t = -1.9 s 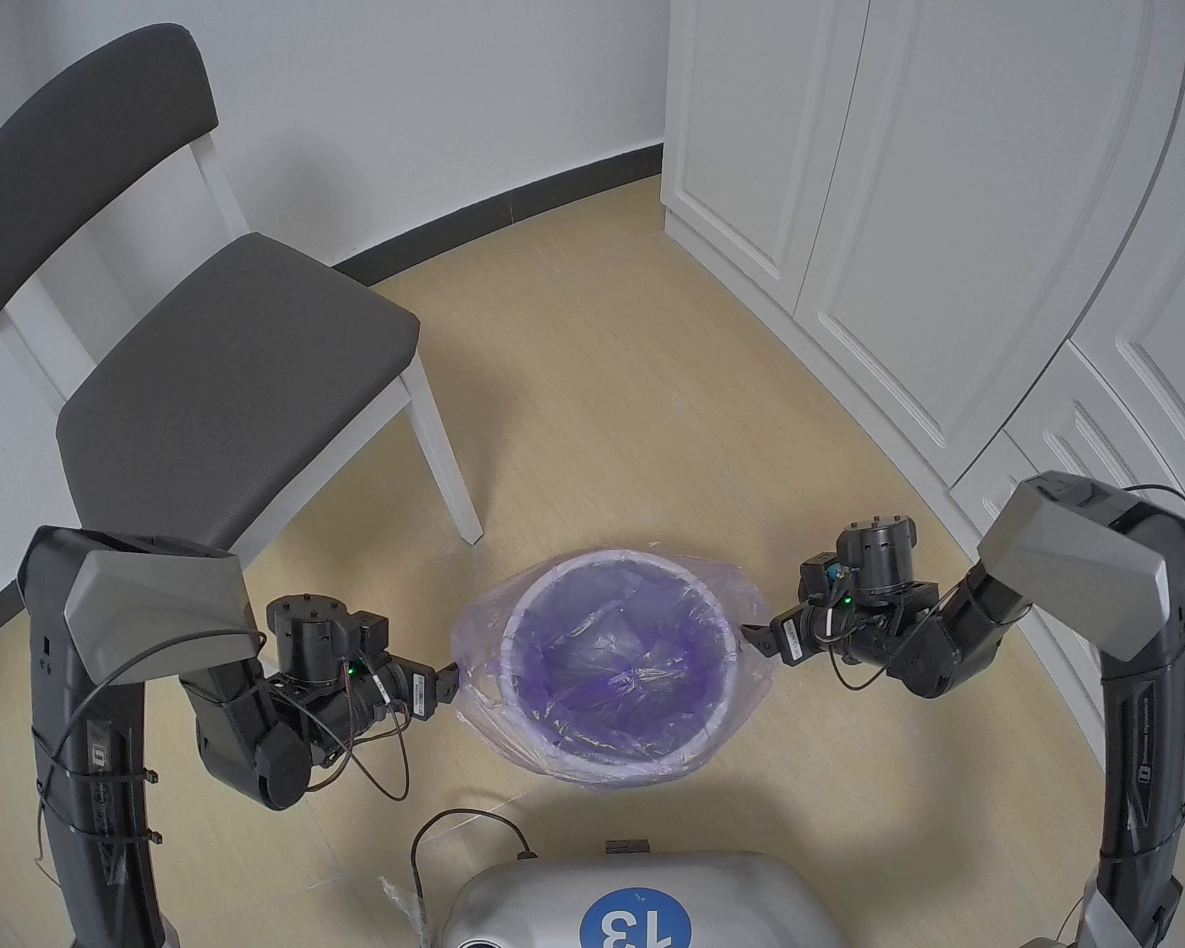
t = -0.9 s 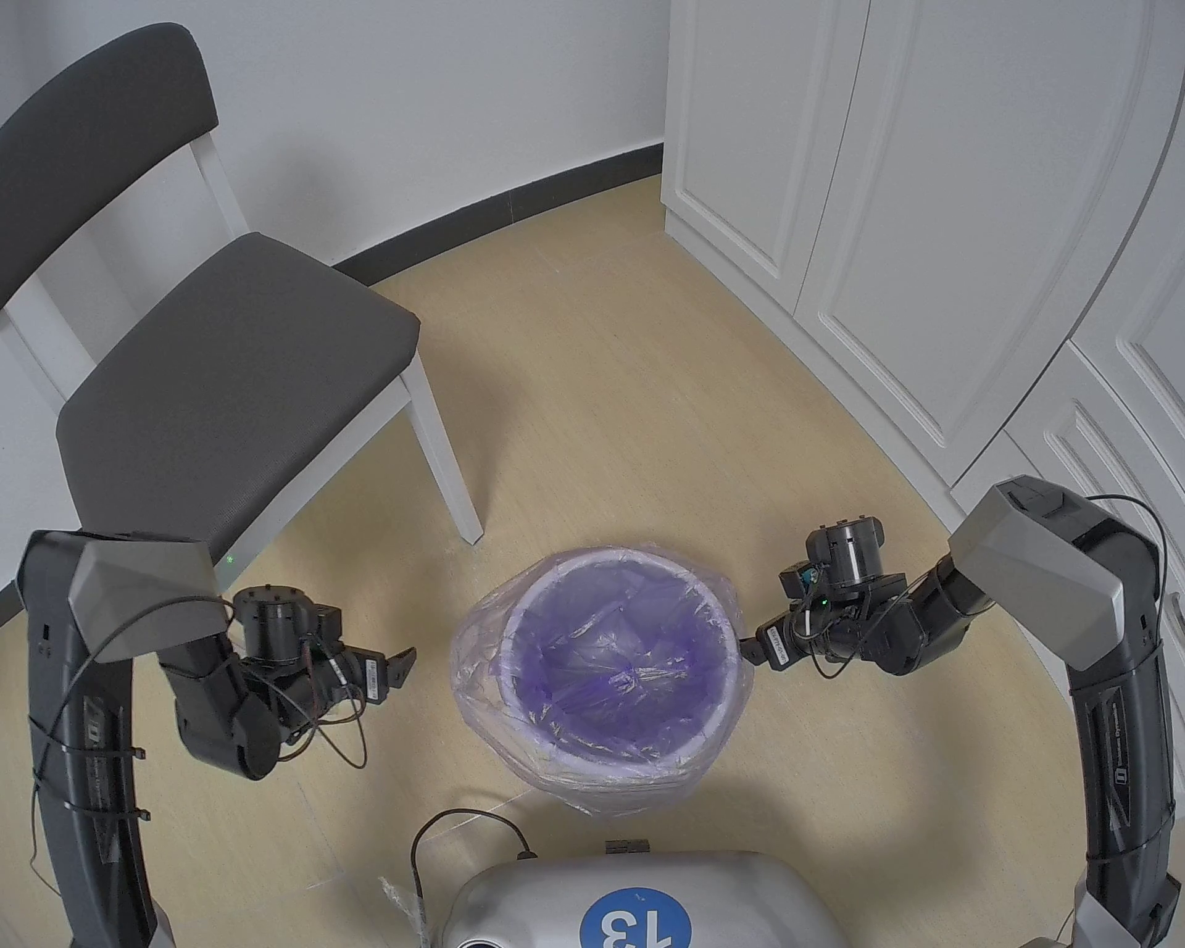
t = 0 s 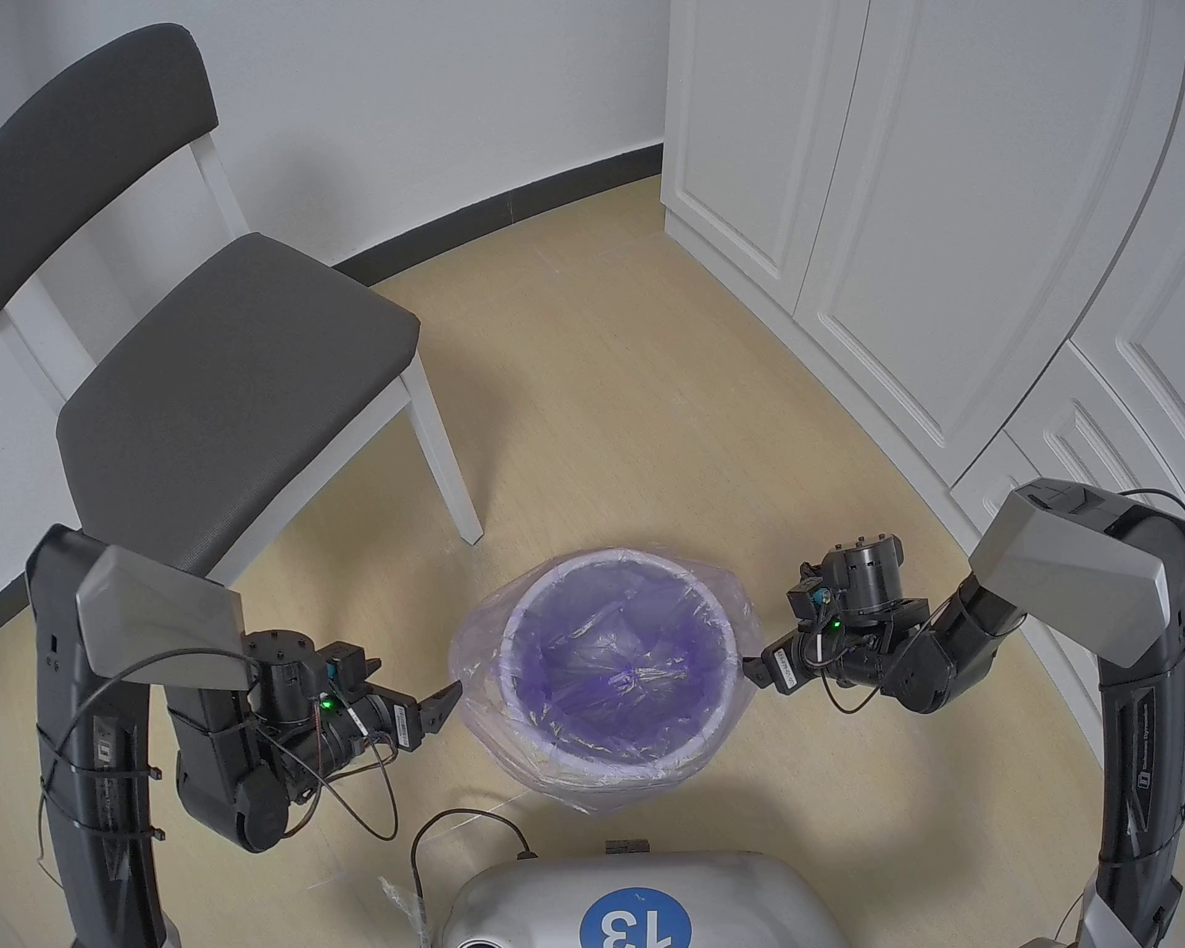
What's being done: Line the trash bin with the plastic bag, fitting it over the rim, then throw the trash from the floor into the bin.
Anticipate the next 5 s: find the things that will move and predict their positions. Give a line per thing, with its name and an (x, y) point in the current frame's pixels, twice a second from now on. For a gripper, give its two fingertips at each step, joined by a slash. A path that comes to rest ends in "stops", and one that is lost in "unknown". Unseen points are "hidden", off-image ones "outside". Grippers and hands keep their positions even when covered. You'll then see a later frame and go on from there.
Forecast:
robot's left gripper: (385, 675)/(461, 698) (414, 676)/(487, 698) (434, 661)/(504, 680) (431, 655)/(501, 675) (419, 654)/(491, 673) (419, 657)/(490, 676) (416, 663)/(488, 684) (386, 680)/(462, 700) (357, 673)/(438, 691) (338, 645)/(422, 660) (313, 619)/(398, 629)
robot's right gripper: (738, 661)/(804, 620) (740, 671)/(805, 627) (734, 654)/(797, 614) (726, 656)/(785, 617) (726, 662)/(785, 623) (726, 664)/(787, 626) (733, 665)/(795, 625) (747, 632)/(816, 596) (800, 630)/(874, 610) (816, 581)/(886, 579) (822, 580)/(888, 586)

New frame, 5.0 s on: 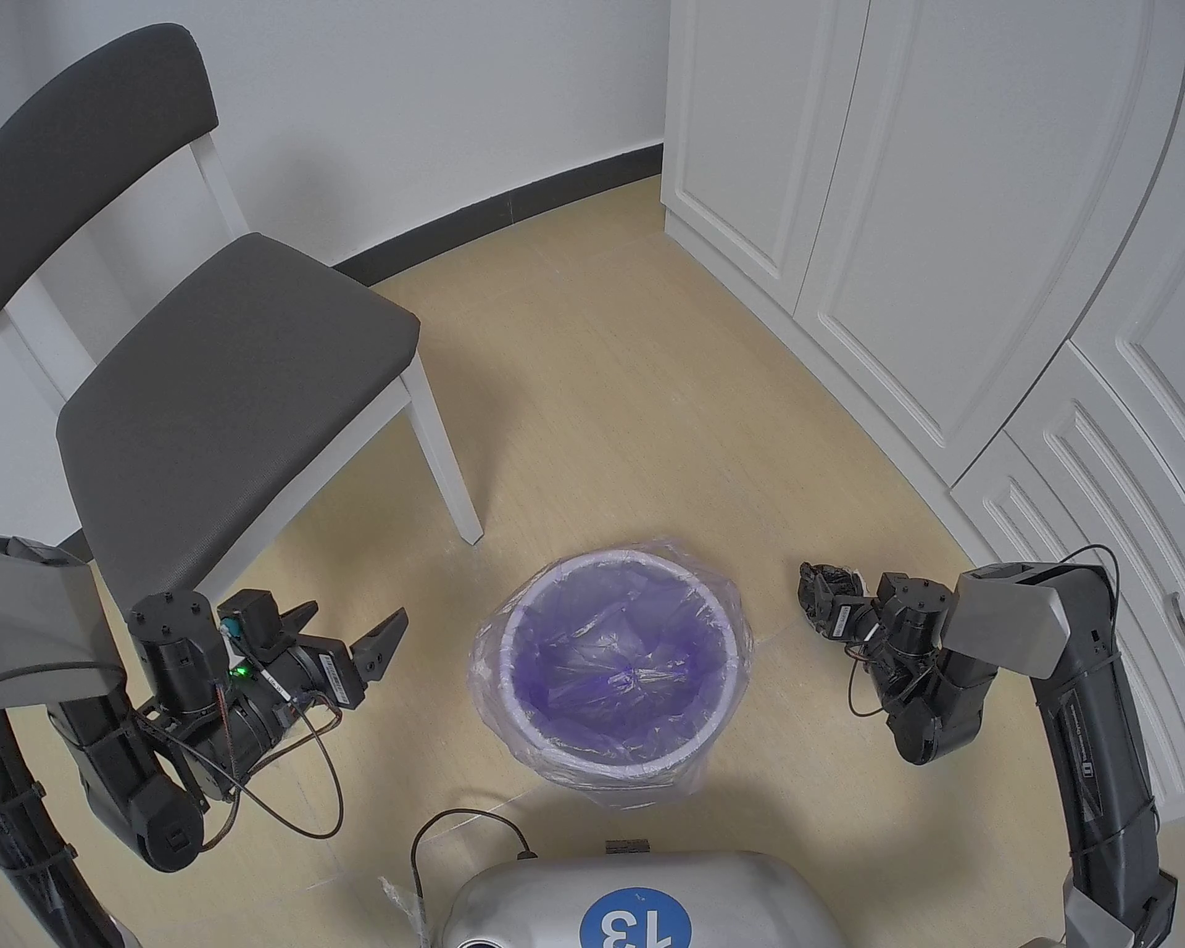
crumpled black and white wrapper: (833, 600) (833, 600) (833, 600) (833, 600) (833, 601) (832, 601) (830, 602) (829, 602) (831, 595) (863, 507) (844, 341)
robot's left gripper: (313, 619)/(398, 629) (305, 619)/(390, 628) (304, 615)/(389, 624) (311, 615)/(397, 625) (323, 626)/(410, 639) (327, 633)/(413, 646) (332, 647)/(417, 661) (340, 663)/(425, 678) (338, 660)/(423, 675) (339, 659)/(425, 675) (343, 662)/(431, 681)
robot's right gripper: (822, 580)/(888, 586) (827, 566)/(889, 586) (825, 570)/(887, 588) (802, 577)/(870, 577) (809, 583)/(875, 570) (801, 599)/(863, 582) (796, 598)/(859, 576) (798, 594)/(859, 569) (825, 582)/(828, 581) (870, 468)/(874, 467) (855, 299)/(860, 298)

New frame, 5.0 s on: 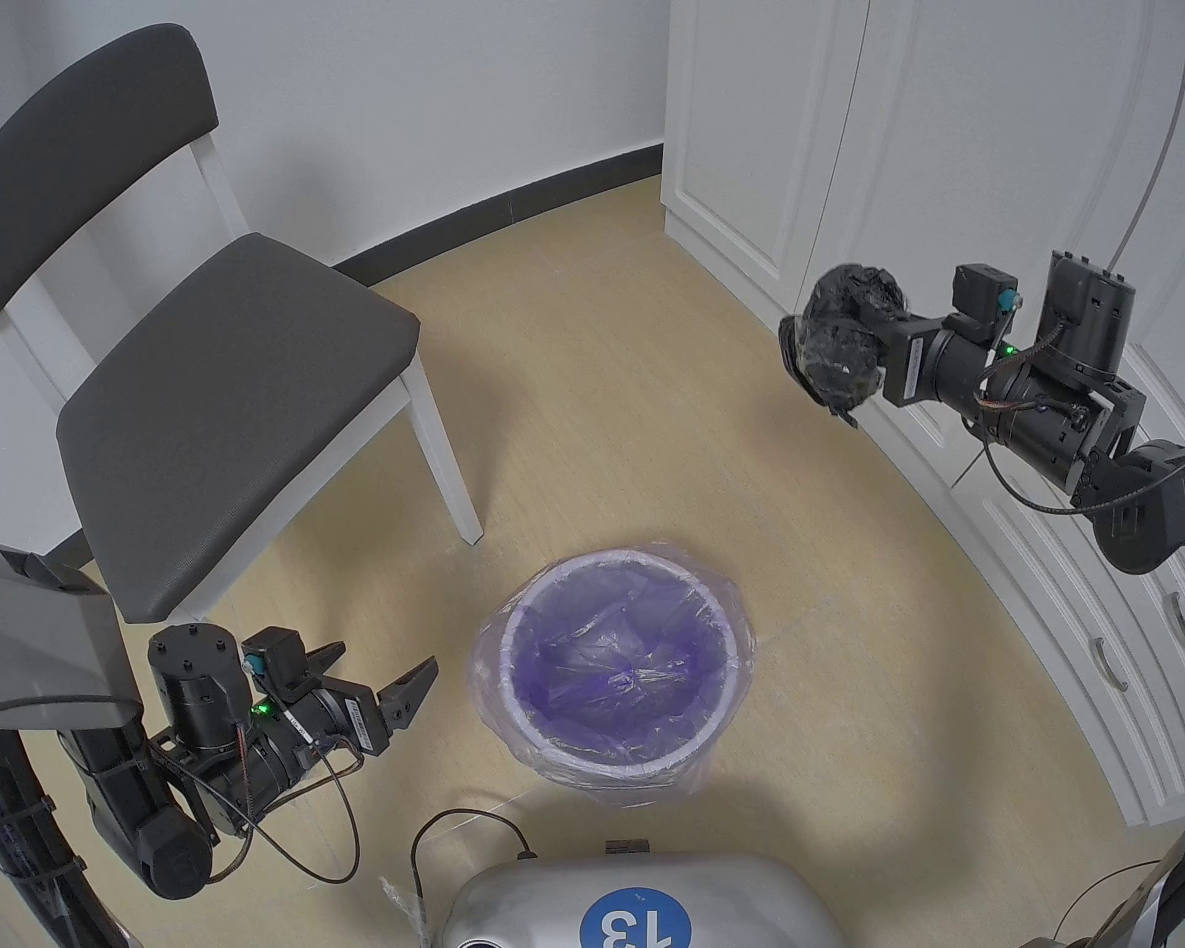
crumpled black and white wrapper: (844, 341) (728, 350) (667, 520) (646, 617) (617, 648) (611, 672) (618, 689) (629, 637) (624, 638) (614, 675) (609, 700)
robot's left gripper: (343, 662)/(431, 681) (355, 700)/(447, 724) (346, 712)/(437, 727) (354, 723)/(444, 740) stops
robot's right gripper: (855, 299)/(860, 298) (742, 353)/(747, 352) (678, 511)/(682, 510) (657, 590)/(661, 588) (623, 623)/(627, 623) (619, 651)/(623, 651) (624, 661)/(628, 660) (636, 607)/(640, 607) (627, 612)/(631, 611) (599, 613)/(675, 592) (655, 576)/(731, 550)

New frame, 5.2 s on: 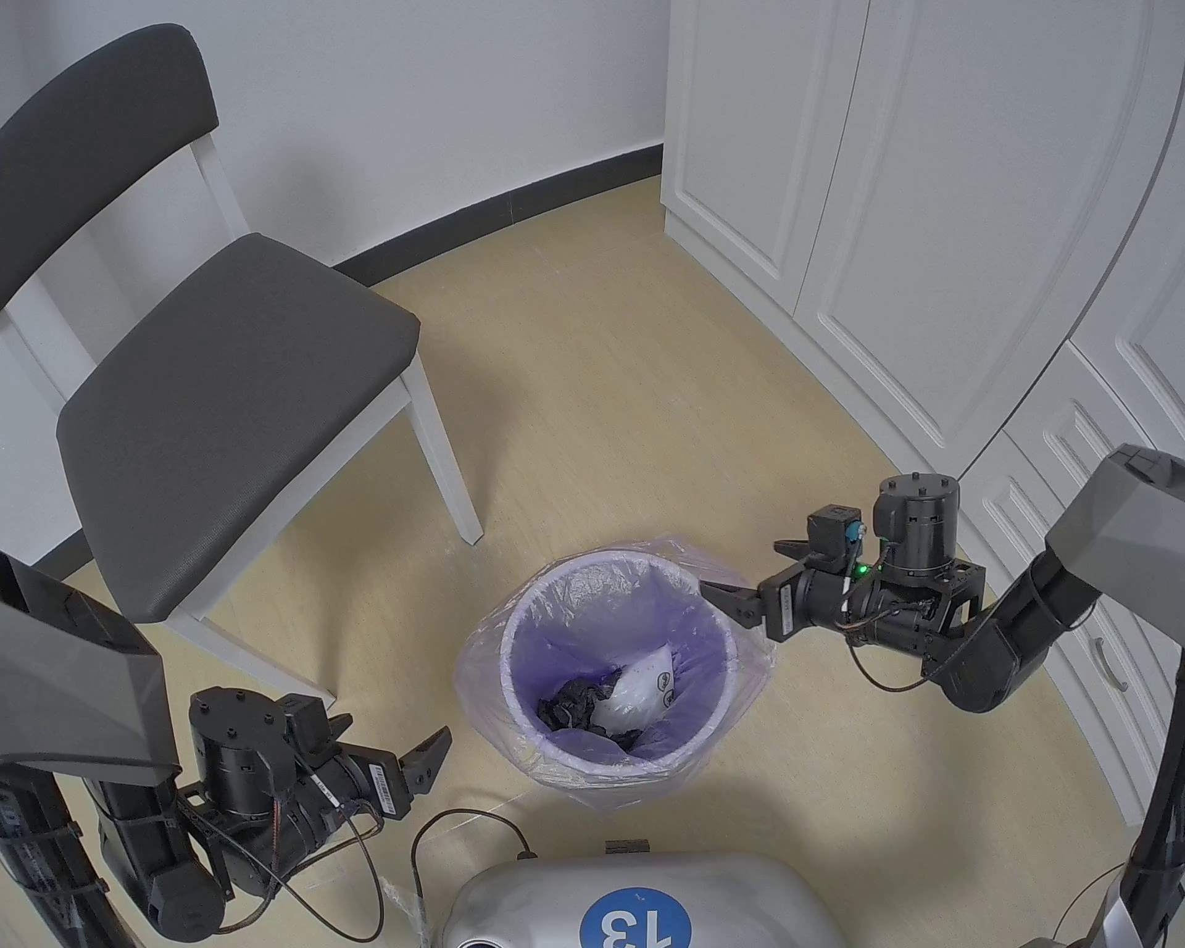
white round trash bin: (618, 663) (618, 663) (618, 663) (617, 665) (615, 668) (611, 672) (606, 679) (597, 687) stops
translucent purple plastic bag: (613, 670) (614, 670) (615, 670) (612, 673) (610, 676) (606, 679) (601, 682) (589, 692) (592, 691) stops
crumpled black and white wrapper: (609, 700) (609, 700) (609, 700) (608, 701) (606, 701) (606, 703) (607, 706) (599, 713) stops
robot's right gripper: (715, 593)/(784, 555) (746, 669)/(793, 607) (734, 685)/(757, 612) (718, 696)/(737, 624) (725, 678)/(730, 661) (736, 638)/(737, 635) (707, 647)/(708, 644) (698, 681)/(704, 660) (702, 670)/(723, 606) (741, 609)/(773, 542) (749, 606)/(783, 533)

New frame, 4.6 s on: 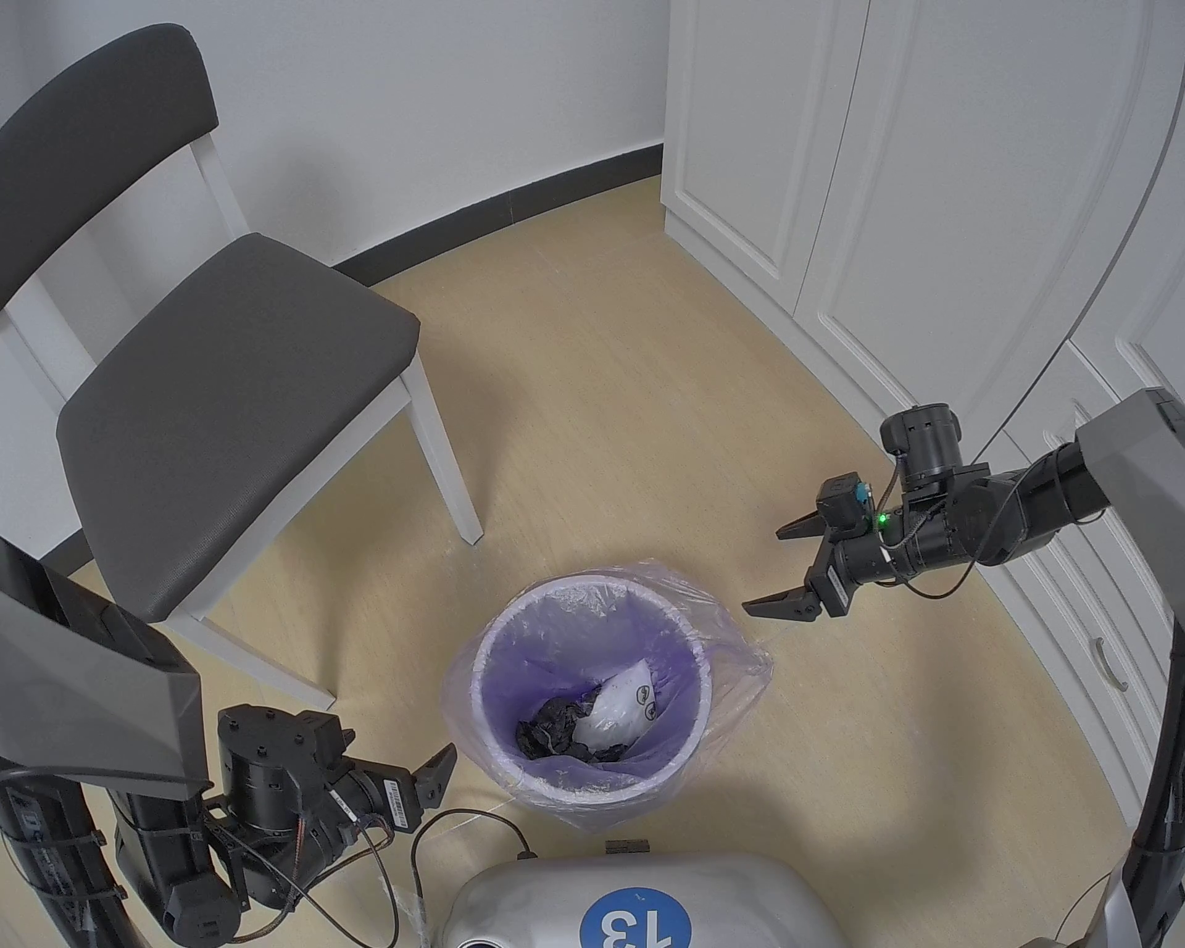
robot's left gripper: (353, 749)/(449, 767) (353, 750)/(449, 767) (353, 734)/(446, 777) (321, 699)/(408, 747) (311, 697)/(399, 747) (307, 699)/(394, 751) (309, 684)/(397, 741) (312, 706)/(389, 772) (365, 787)/(425, 858) (409, 742)/(463, 810) (448, 731)/(498, 802)
robot's right gripper: (747, 607)/(779, 539) (750, 606)/(783, 532) (763, 614)/(806, 534) (734, 654)/(777, 583) (697, 643)/(733, 583) (706, 648)/(733, 588) (763, 564)/(804, 499) (795, 450)/(873, 415) (798, 464)/(872, 457) (839, 493)/(912, 483) (827, 512)/(903, 492)

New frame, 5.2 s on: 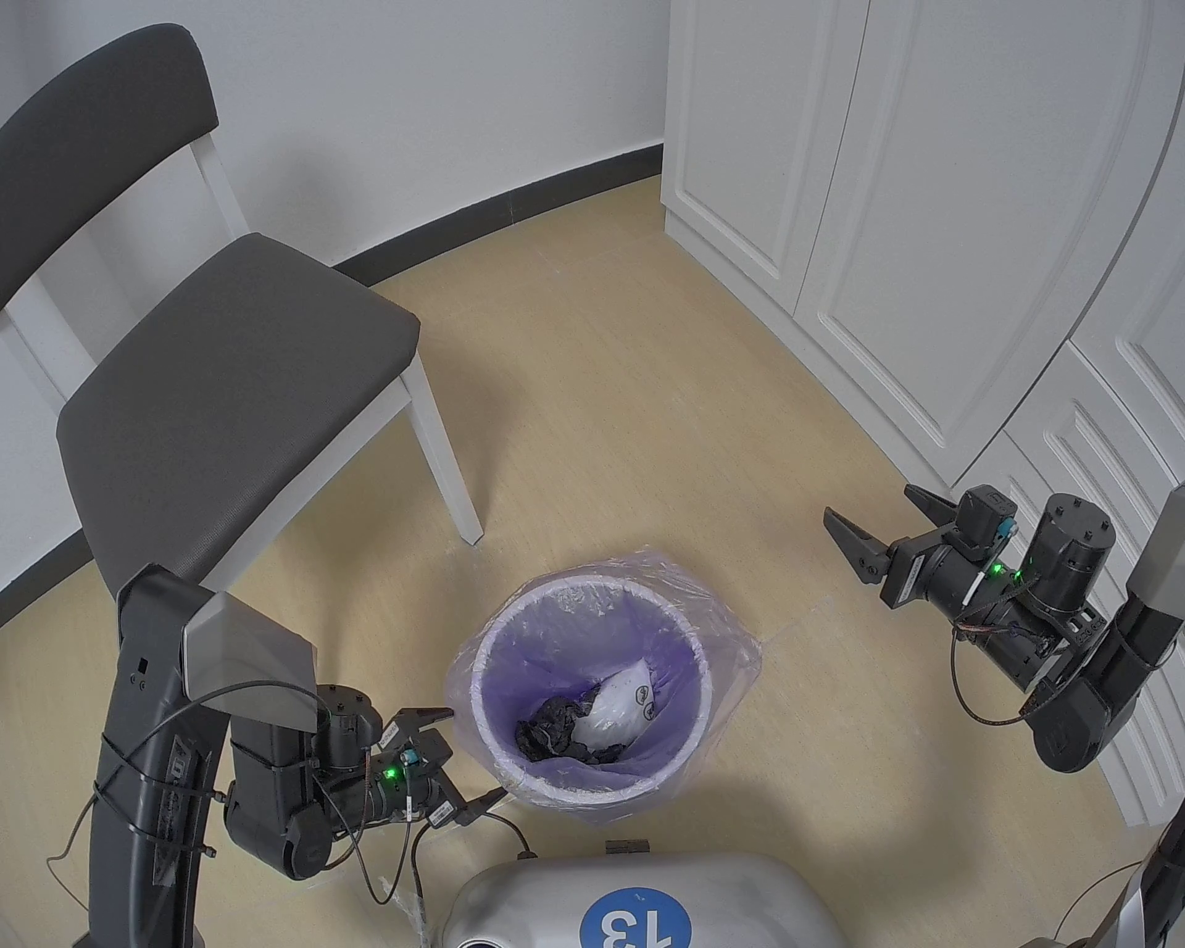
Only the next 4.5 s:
crumpled black and white wrapper: (591, 717) (586, 717) (581, 718) (577, 717) (572, 711) (568, 706) stops
robot's left gripper: (457, 725)/(507, 797) (479, 735)/(488, 748) (462, 701)/(465, 704) (479, 658)/(481, 661) (502, 626)/(505, 628) (498, 628)/(501, 630) (500, 614)/(503, 616) (483, 601)/(497, 615) (409, 570)/(462, 626) (373, 565)/(429, 623)
robot's right gripper: (827, 512)/(903, 492) (829, 514)/(906, 492) (823, 520)/(899, 494) (810, 532)/(887, 496) (810, 562)/(885, 520) (812, 579)/(885, 540) (773, 607)/(846, 558) (748, 642)/(820, 585) (751, 699)/(810, 630) (730, 740)/(763, 658)

